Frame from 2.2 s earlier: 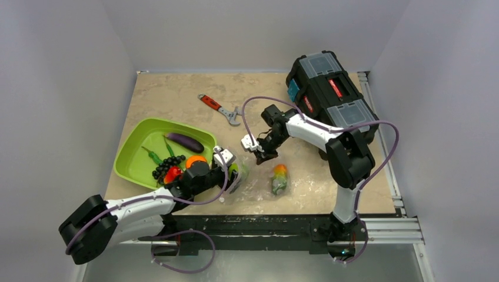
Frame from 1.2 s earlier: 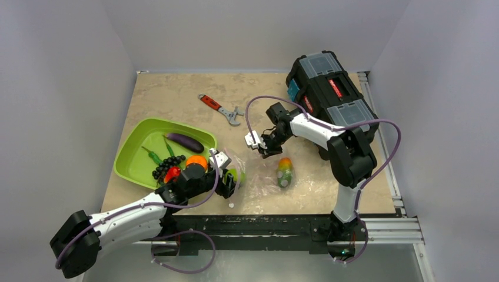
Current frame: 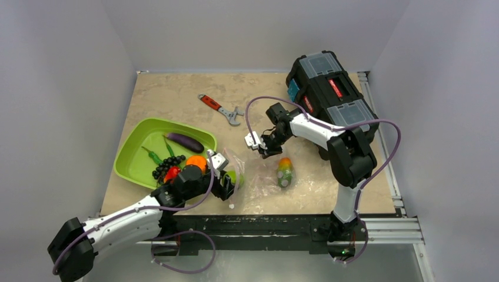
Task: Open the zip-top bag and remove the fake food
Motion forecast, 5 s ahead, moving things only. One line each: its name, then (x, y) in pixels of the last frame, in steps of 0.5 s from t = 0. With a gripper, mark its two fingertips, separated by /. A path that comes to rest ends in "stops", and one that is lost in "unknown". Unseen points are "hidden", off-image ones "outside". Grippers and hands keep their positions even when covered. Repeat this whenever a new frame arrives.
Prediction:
green apple: (233, 179) (227, 176) (222, 172) (205, 166) hidden hidden hidden hidden hidden (181, 162) (180, 167)
red pepper: (173, 175) hidden hidden hidden (173, 175) (173, 175) (173, 175) (173, 175) (173, 177) (174, 181) (177, 185)
robot's left gripper: (230, 175)/(239, 186) (226, 175)/(236, 186) (218, 169)/(229, 179) (199, 163)/(214, 171) (184, 162)/(201, 165) (175, 155)/(192, 154) (168, 154)/(184, 149) (164, 155)/(179, 147) (161, 156)/(180, 146) (162, 156)/(183, 145) (183, 155)/(203, 152)

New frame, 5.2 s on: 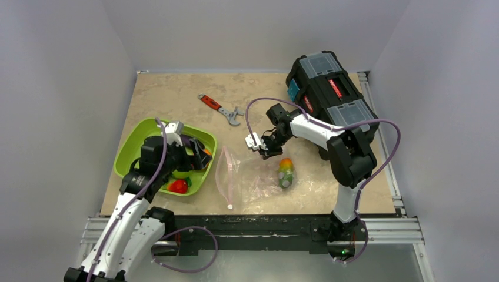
green-orange mango: (285, 173) (286, 173) (286, 174) (286, 175) (282, 175) (275, 180) (269, 182) (265, 181) stops
robot's left gripper: (193, 158)/(211, 157) (209, 170)/(224, 173) (211, 177)/(225, 181) (213, 181)/(220, 182) (219, 181)/(224, 182) (224, 183)/(229, 184) (226, 183)/(232, 184) stops
robot's right gripper: (263, 159)/(263, 159) (266, 163)/(263, 156) (273, 158)/(268, 142) (285, 172)/(280, 157) (291, 175)/(288, 165) (290, 175)/(289, 170) (274, 177)/(274, 177) (277, 168)/(277, 164) (279, 172)/(277, 162) (282, 176)/(277, 166) (279, 177)/(273, 165)

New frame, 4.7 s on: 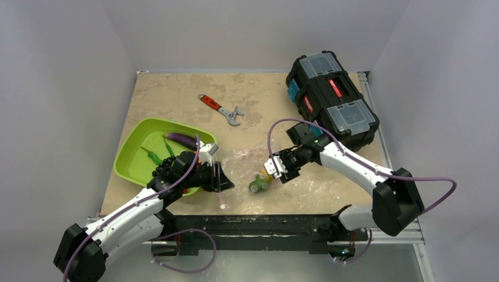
clear zip-top bag: (253, 174) (253, 174) (250, 174) (242, 174) (238, 173) (241, 167) (242, 165) (241, 165) (243, 164) (245, 162) (243, 160)
green-orange mango: (263, 181) (263, 181) (261, 182) (247, 184) (247, 177) (251, 174) (253, 174) (253, 174) (252, 174) (250, 172) (242, 171)
robot's left gripper: (228, 184)/(234, 185) (228, 184)/(233, 185) (230, 184)/(234, 184) (236, 185)/(237, 186) (241, 183)/(242, 184) (231, 181)/(240, 185) (207, 182)/(221, 186) (202, 184)/(210, 185) (218, 179)/(223, 181) (220, 178)/(225, 180) (213, 181)/(219, 184)
robot's right gripper: (279, 177)/(274, 166) (279, 177)/(273, 165) (275, 179)/(269, 168) (261, 175)/(260, 174) (261, 160)/(261, 160) (267, 161)/(267, 156) (269, 168)/(267, 154) (270, 174)/(267, 161) (264, 175)/(261, 163) (261, 171)/(259, 162) (259, 171)/(257, 163)

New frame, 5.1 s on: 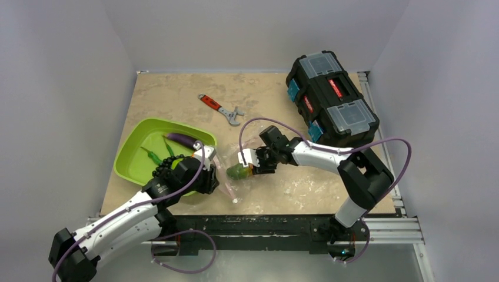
clear zip-top bag: (243, 160) (243, 159) (244, 161) (248, 164) (250, 166) (250, 166) (250, 167) (249, 168) (248, 166) (248, 163) (250, 161)
green-orange mango: (241, 171) (242, 168) (245, 165) (245, 165) (244, 165) (244, 164) (242, 164) (237, 164) (233, 169) (224, 176) (210, 172)
robot's left gripper: (213, 180)/(218, 183) (220, 175)/(225, 178) (225, 173)/(231, 178) (232, 169)/(240, 178) (236, 170)/(245, 178) (237, 169)/(247, 176) (238, 169)/(247, 175) (232, 168)/(241, 174) (225, 175)/(234, 180) (216, 184)/(225, 189) (204, 183)/(214, 187)
robot's right gripper: (259, 171)/(258, 162) (259, 167)/(257, 158) (257, 158)/(254, 148) (256, 163)/(253, 154) (254, 161)/(253, 159) (253, 161)/(253, 161) (254, 161)/(254, 161) (252, 163)/(252, 163) (256, 160)/(256, 160) (262, 157)/(262, 157) (267, 153)/(267, 153)

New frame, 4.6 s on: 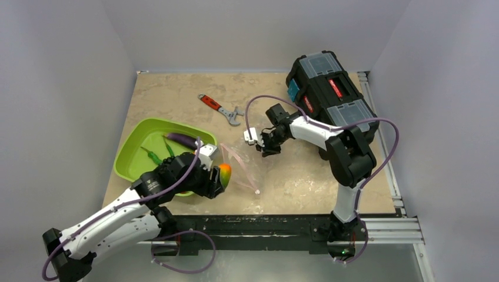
clear zip-top bag: (248, 162) (251, 160) (253, 159) (253, 159) (253, 159) (253, 159) (253, 159) (253, 157) (254, 155) (255, 153) (259, 148)
green-orange mango: (222, 178) (207, 171) (194, 163) (185, 155) (179, 150) hidden hidden hidden hidden (161, 146) (161, 145)
robot's left gripper: (213, 184)/(223, 189) (200, 181)/(211, 186) (186, 175)/(197, 178) (177, 166)/(190, 168) (174, 161)/(187, 160) (170, 160)/(183, 159) (166, 160)/(179, 158) (160, 163)/(180, 158) (157, 163)/(181, 156) (164, 158)/(187, 154) (166, 157)/(189, 154)
robot's right gripper: (263, 156)/(263, 156) (267, 153)/(267, 153) (267, 153)/(267, 153) (267, 153)/(267, 153) (267, 153)/(267, 153) (267, 153)/(267, 153) (267, 153)/(267, 153) (267, 153)/(267, 153) (267, 153)/(267, 153) (268, 150)/(268, 150) (274, 140)/(275, 134)

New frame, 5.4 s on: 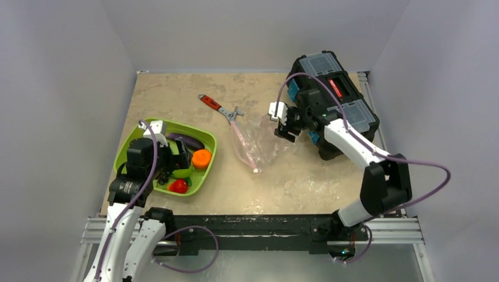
robot's left gripper: (169, 156)/(191, 155) (177, 157)/(198, 157) (177, 153)/(196, 153) (176, 156)/(195, 157) (176, 159)/(195, 161) (176, 162)/(195, 165) (176, 162)/(195, 165) (179, 161)/(198, 164) stops
robot's right gripper: (277, 135)/(280, 120) (284, 131)/(292, 106) (292, 120)/(309, 101) (297, 125)/(314, 104) (301, 120)/(319, 102) (303, 121)/(322, 104) (308, 119)/(327, 103) stops

